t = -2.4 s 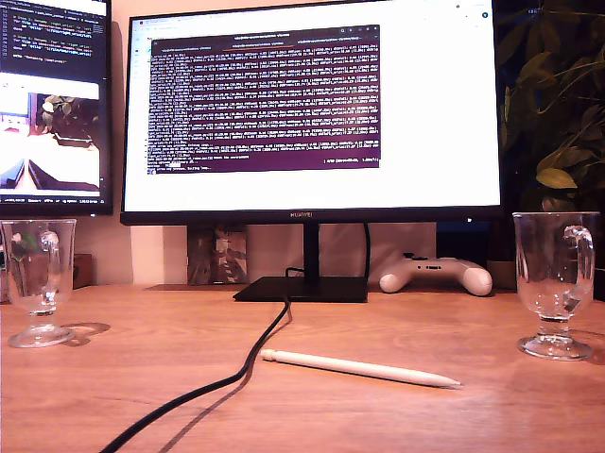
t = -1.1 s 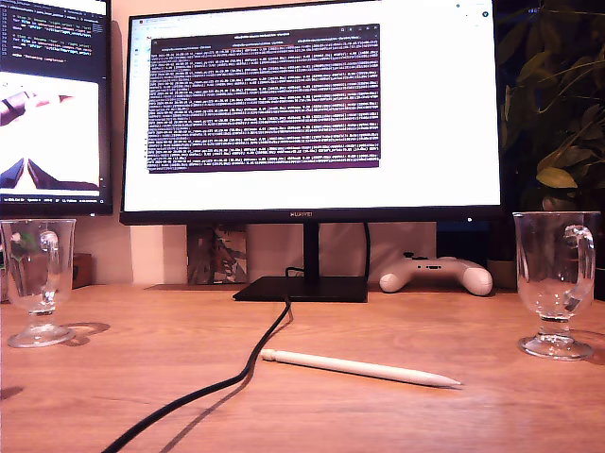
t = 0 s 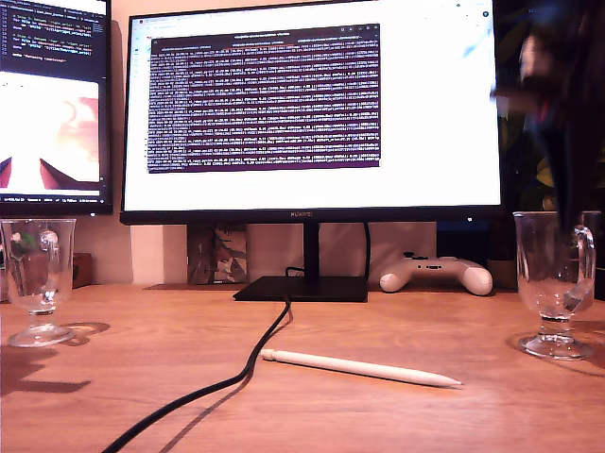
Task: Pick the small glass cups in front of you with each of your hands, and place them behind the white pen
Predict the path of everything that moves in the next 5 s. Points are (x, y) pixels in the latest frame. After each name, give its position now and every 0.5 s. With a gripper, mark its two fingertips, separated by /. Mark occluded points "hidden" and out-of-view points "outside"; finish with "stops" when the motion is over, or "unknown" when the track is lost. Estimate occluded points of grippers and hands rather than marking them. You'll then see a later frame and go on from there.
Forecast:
clear glass cup with handle: (40, 280) (40, 280) (40, 280) (40, 280) (40, 280) (45, 280) (74, 279) (103, 277) (123, 273) (149, 253) (174, 233)
clear glass cup with handle: (555, 284) (548, 282) (541, 280) (533, 277) (525, 272) (518, 270) (497, 269) (475, 269) (461, 270) (447, 275) (433, 281)
left gripper: outside outside (49, 227)/(76, 207) (47, 238)/(77, 222) (39, 242)/(70, 228) (45, 268)/(76, 255) (65, 262)/(89, 254) (84, 257)/(101, 252) (99, 250)/(113, 247) (125, 228)/(138, 225) (150, 206)/(163, 203)
right gripper: (565, 234)/(602, 236) (558, 247)/(588, 250) (551, 254)/(569, 257) (546, 251)/(558, 253) (538, 249)/(550, 251) (532, 248)/(544, 250) (513, 248)/(524, 250) (493, 247)/(505, 249) (480, 248)/(493, 250) (466, 253)/(479, 255) (452, 258)/(466, 260)

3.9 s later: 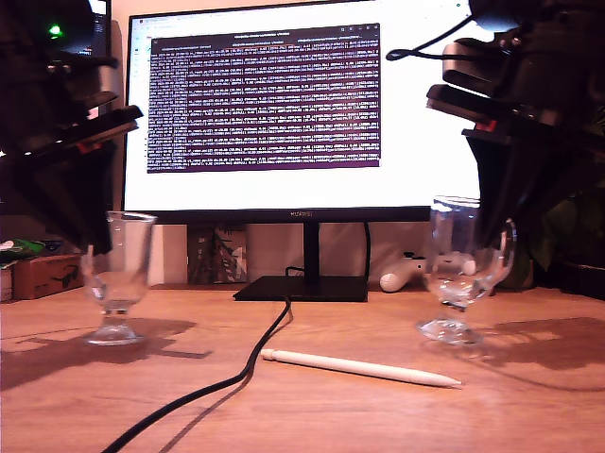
clear glass cup with handle: (118, 277) (144, 257) (169, 237) (194, 218) (215, 210) (239, 205) (260, 212) (279, 221) (304, 239) (328, 264) (332, 272)
clear glass cup with handle: (464, 269) (450, 274) (436, 280) (423, 285) (426, 289) (415, 288) stops
left gripper: (94, 254)/(108, 251) (119, 232)/(133, 229) (145, 211)/(158, 207) (170, 190)/(182, 186) (191, 183)/(204, 179) (213, 177)/(226, 172) (233, 185)/(246, 179) (252, 193)/(265, 187) (278, 208)/(290, 202) (302, 231)/(315, 224) (305, 244)/(318, 237)
right gripper: (483, 247)/(495, 249) (469, 252)/(482, 254) (455, 257)/(468, 259) (441, 262)/(456, 263) (434, 252)/(471, 256) (436, 242)/(475, 249) (453, 183)/(488, 194) (478, 126)/(503, 136) (505, 106)/(517, 109) (515, 103)/(525, 107) (511, 102)/(521, 106)

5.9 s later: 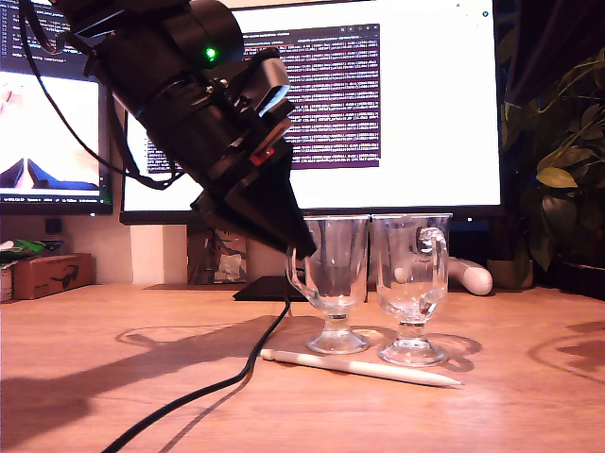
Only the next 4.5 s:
clear glass cup with handle: (331, 282) (328, 284) (327, 284) (327, 284) (327, 284) (327, 284) (327, 287) (327, 290) stops
left gripper: (301, 259)/(315, 251) (289, 212)/(302, 203) (209, 197)/(222, 188) (112, 190)/(125, 181) outside outside outside outside outside outside
right gripper: (508, 101)/(518, 105) (515, 104)/(526, 108) (539, 101)/(551, 104) (567, 95)/(580, 99) outside outside outside outside outside outside

